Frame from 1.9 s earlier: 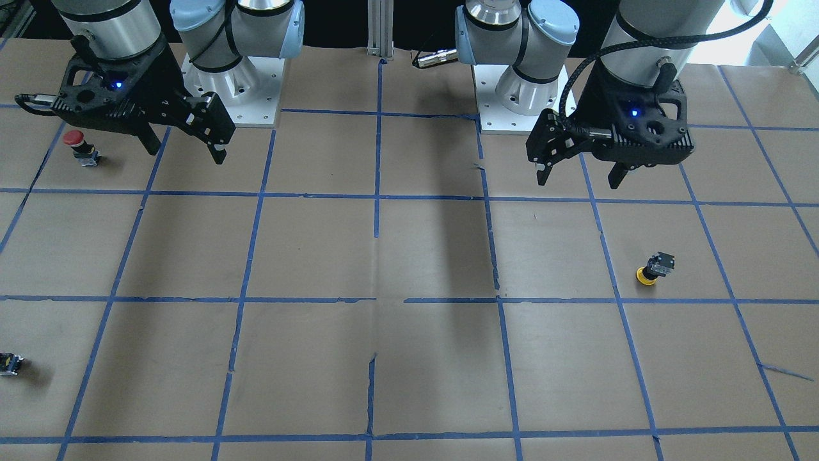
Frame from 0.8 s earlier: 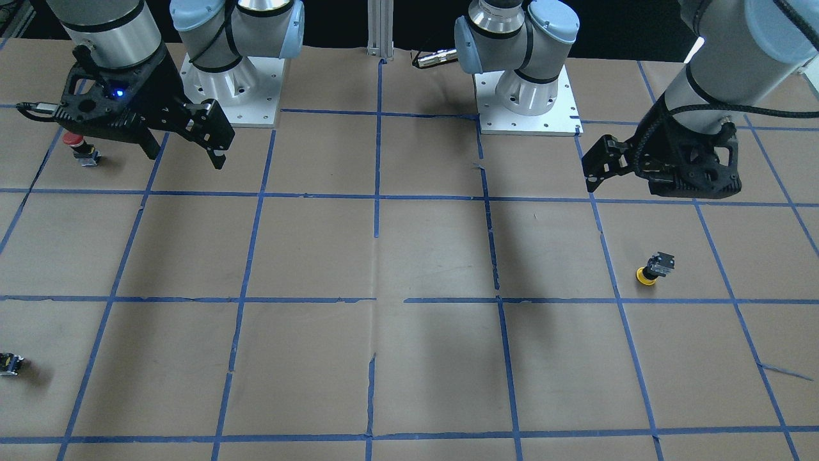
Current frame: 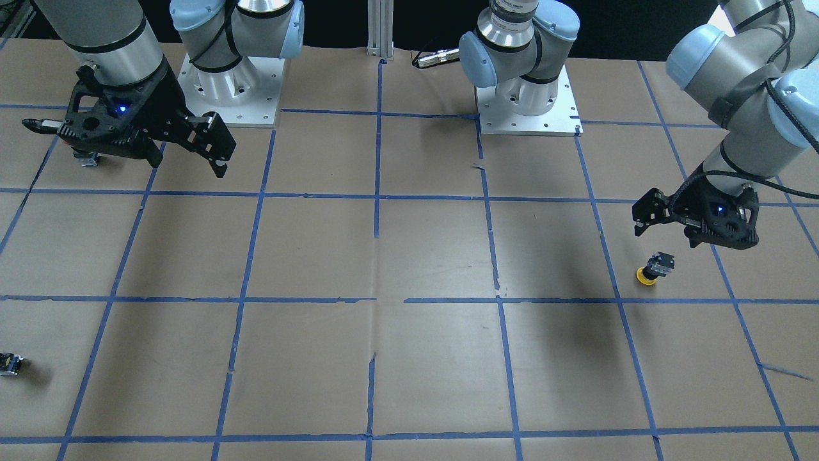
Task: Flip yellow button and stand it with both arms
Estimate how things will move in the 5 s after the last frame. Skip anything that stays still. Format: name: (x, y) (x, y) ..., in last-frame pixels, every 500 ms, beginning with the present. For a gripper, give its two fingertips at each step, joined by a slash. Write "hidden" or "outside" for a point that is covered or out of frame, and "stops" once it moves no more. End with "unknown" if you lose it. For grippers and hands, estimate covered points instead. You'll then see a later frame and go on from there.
yellow push button with black body: (655, 269) (655, 269) (655, 269) (655, 269) (655, 269) (656, 269) (657, 269) (651, 266) (583, 241) (515, 215) (446, 173)
robot's left gripper: (686, 241)/(636, 231) (693, 256)/(646, 240) (691, 262)/(646, 246) (684, 277)/(641, 259) (679, 279)/(642, 262) (681, 277)/(645, 262) (679, 276)/(647, 263) (674, 273)/(655, 266) (657, 240)/(638, 232) (568, 226)/(550, 217) (452, 178)/(438, 166)
robot's right gripper: (219, 174)/(161, 165) (203, 178)/(147, 166) (191, 182)/(137, 167) (192, 181)/(138, 167) (192, 182)/(139, 167) (190, 179)/(136, 164) (191, 182)/(137, 167) (197, 182)/(145, 168) (199, 183)/(147, 169) (218, 197)/(174, 179) (263, 191)/(246, 163)

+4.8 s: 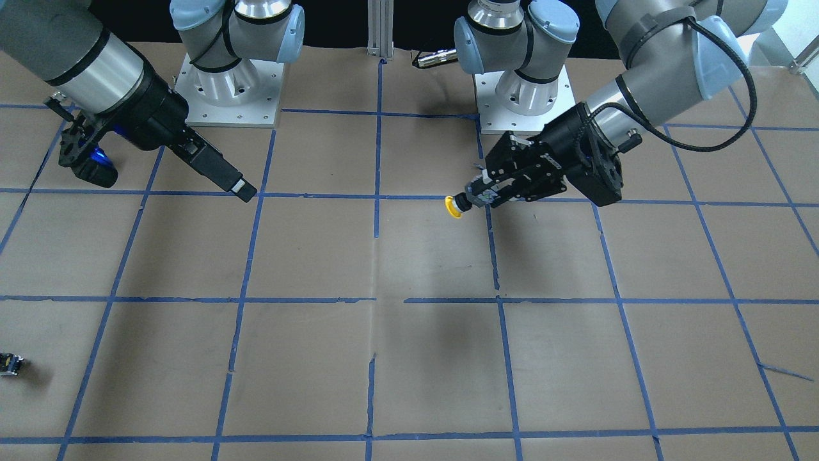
yellow push button with black body: (471, 199) (398, 124) (365, 87) (356, 72) stops
robot's left gripper: (488, 202)/(473, 191) (408, 131)/(395, 114) (376, 89)/(367, 66) (372, 84)/(363, 60) (372, 85)/(364, 61) (372, 85)/(364, 61) (372, 84)/(364, 61) (372, 85)/(364, 62) (373, 86)/(364, 62) (373, 87)/(364, 63) (385, 96)/(367, 48)
robot's right gripper: (250, 195)/(225, 171) (278, 170)/(273, 139) (296, 116)/(300, 88) (303, 99)/(307, 69) (310, 94)/(312, 61) (318, 94)/(320, 62) (325, 92)/(328, 60) (331, 92)/(333, 65) (337, 88)/(338, 73) stops

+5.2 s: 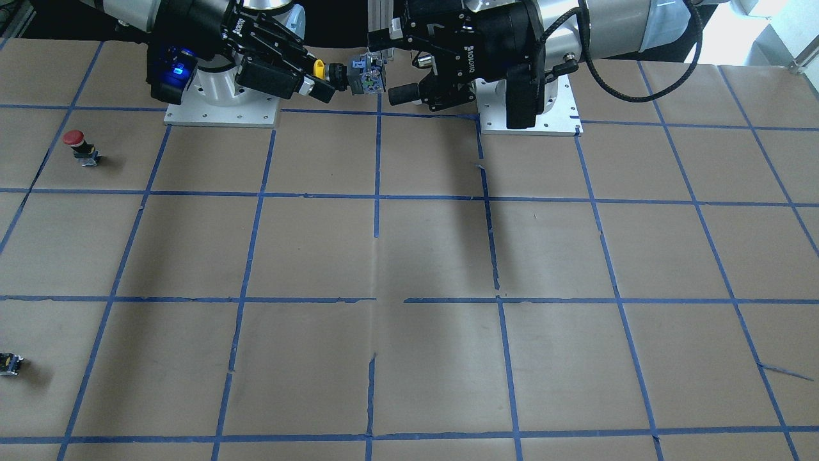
yellow push button with black body: (349, 74) (275, 119) (212, 150) (164, 156) (99, 165) (62, 200) (47, 225) (51, 236) (53, 242) stops
robot's left gripper: (387, 97)/(368, 48) (410, 115)/(380, 72) (457, 142)/(416, 110) (525, 174)/(470, 160) (577, 177)/(517, 171) (571, 164)/(511, 155) (611, 156)/(547, 152) (602, 167)/(539, 161) stops
robot's right gripper: (329, 97)/(331, 82) (251, 141)/(256, 128) (194, 166)/(191, 155) (149, 168)/(139, 154) (78, 177)/(68, 158) (33, 215)/(24, 194) (18, 245)/(12, 224) (30, 249)/(27, 229) (25, 253)/(22, 233) (22, 252)/(20, 232) (28, 256)/(25, 227)

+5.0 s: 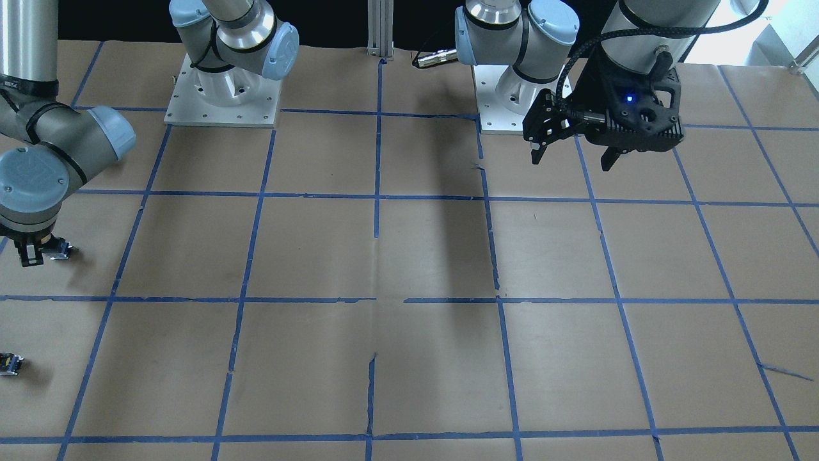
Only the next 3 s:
robot's right gripper: (27, 256)/(24, 228) (34, 257)/(26, 212) (34, 251)/(13, 207) (73, 219)/(34, 185) (181, 175)/(123, 162) (212, 139)/(153, 131) (215, 133)/(156, 125)

